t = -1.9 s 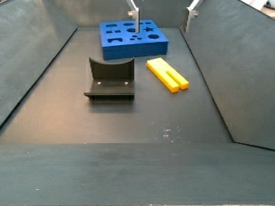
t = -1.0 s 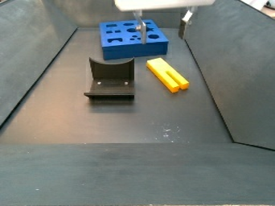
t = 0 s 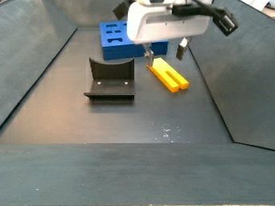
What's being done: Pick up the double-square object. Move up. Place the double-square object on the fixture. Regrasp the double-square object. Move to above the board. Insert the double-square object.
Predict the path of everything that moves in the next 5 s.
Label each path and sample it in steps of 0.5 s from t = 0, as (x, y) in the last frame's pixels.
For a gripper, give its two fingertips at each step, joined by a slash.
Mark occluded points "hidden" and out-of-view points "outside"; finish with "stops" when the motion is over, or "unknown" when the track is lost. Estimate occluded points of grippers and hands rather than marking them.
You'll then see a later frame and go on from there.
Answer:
yellow double-square peg: (167, 74) (167, 74) (167, 74) (167, 74) (167, 74) (167, 72) (169, 63) (170, 53) (171, 41) (174, 22) (173, 13)
gripper: (152, 65)/(177, 60) (154, 75)/(176, 68) (157, 82)/(178, 75) (163, 80)/(172, 76) (164, 80)/(173, 76) (163, 78)/(172, 75) (165, 68)/(175, 65) (166, 59)/(176, 56) (168, 46)/(178, 43) (170, 29)/(182, 27) (169, 16)/(182, 15)

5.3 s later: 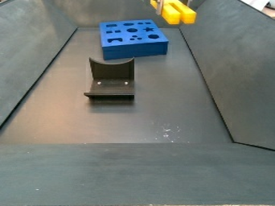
yellow double-square peg: (171, 7) (164, 5) (155, 6) (146, 11) (139, 14) (131, 14) (122, 14) (117, 15) (117, 20) (117, 36) (117, 55)
gripper: (163, 13)/(178, 13) (154, 11)/(170, 11) (145, 11)/(161, 11) (136, 18)/(152, 18) (129, 18)/(146, 19) (122, 18)/(138, 18) (113, 17)/(130, 18) (109, 17)/(125, 19) (106, 18)/(123, 19) (111, 38)/(126, 37) (110, 58)/(124, 58)

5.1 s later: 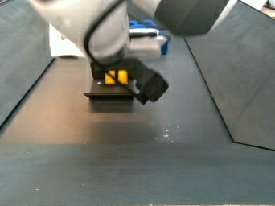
yellow double-square peg: (117, 59) (112, 65) stops
gripper: (109, 61)/(123, 61) (98, 70)/(128, 70) (94, 55)/(127, 55) (91, 36)/(126, 36) (86, 10)/(122, 8) outside outside outside outside outside outside

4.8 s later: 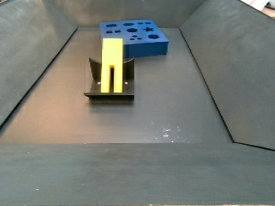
yellow double-square peg: (112, 65) (112, 65) (112, 65) (112, 65) (109, 58) (102, 39) (97, 25) hidden hidden hidden hidden
gripper: outside (92, 11)/(127, 8) (94, 32)/(127, 29) (96, 48)/(127, 45) (103, 45)/(117, 44) (95, 23)/(110, 22) outside outside outside outside outside

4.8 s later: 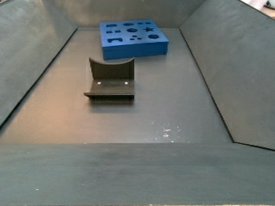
yellow double-square peg: hidden hidden hidden hidden hidden (136, 0) (133, 2) (127, 4) (121, 6) (115, 7) (110, 8)

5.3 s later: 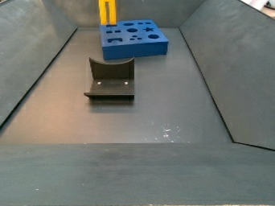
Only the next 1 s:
yellow double-square peg: (107, 8) (110, 10) (112, 12)

